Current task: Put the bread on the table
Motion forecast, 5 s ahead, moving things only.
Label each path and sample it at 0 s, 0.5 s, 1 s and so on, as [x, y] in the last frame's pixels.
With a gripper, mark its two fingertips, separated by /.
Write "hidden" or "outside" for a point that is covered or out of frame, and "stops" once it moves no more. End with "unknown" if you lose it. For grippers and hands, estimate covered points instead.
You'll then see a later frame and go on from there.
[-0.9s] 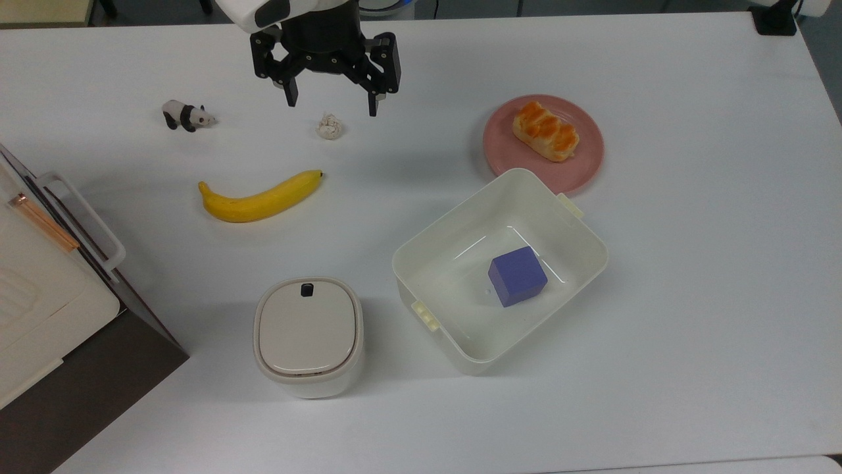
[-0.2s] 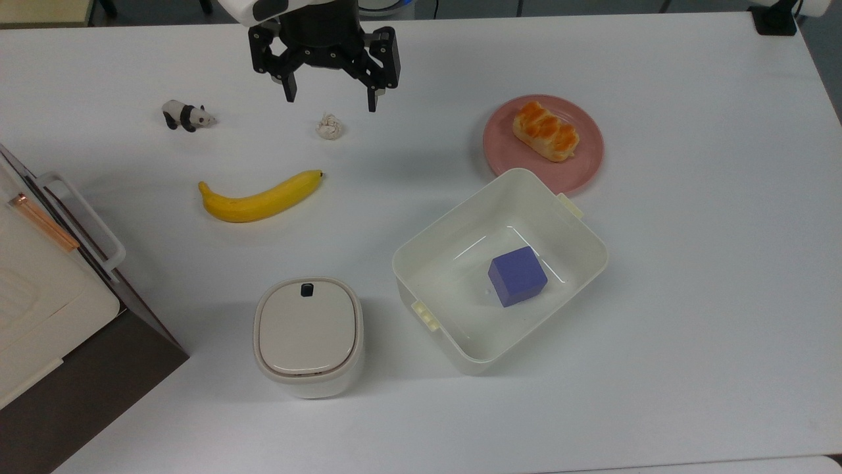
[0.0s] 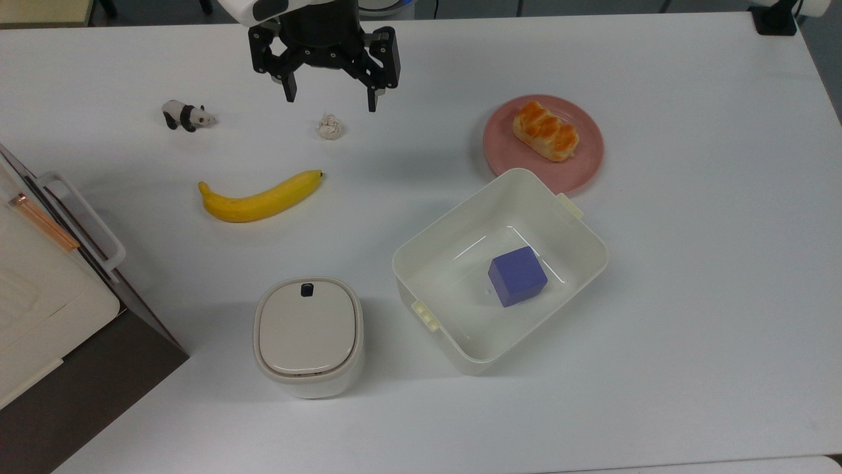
gripper: [294, 96]/[369, 104] [293, 99]/[368, 104] [294, 103]/[368, 108] [299, 105]/[373, 107] [373, 108]/[437, 92] [470, 89]/[517, 65] [509, 109]/[554, 91] [533, 125]/[575, 104] [532, 132]/[571, 110] [527, 139]/[549, 127] [537, 139]/[544, 136]

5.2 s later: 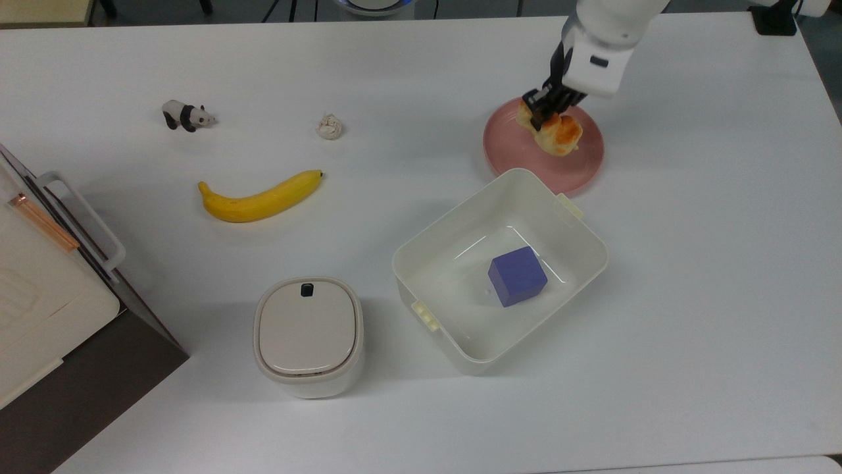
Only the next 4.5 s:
golden bread roll: [550, 126] [475, 107] [406, 145] [398, 168] stops
gripper: [537, 125]/[545, 122] [466, 101]/[474, 98] [391, 144]/[399, 141] [384, 172]/[392, 168] [367, 182]/[410, 164] [349, 160]/[405, 145] [306, 124]/[377, 116] [277, 108]/[354, 107] [280, 105]/[356, 107] [273, 96]/[350, 98]

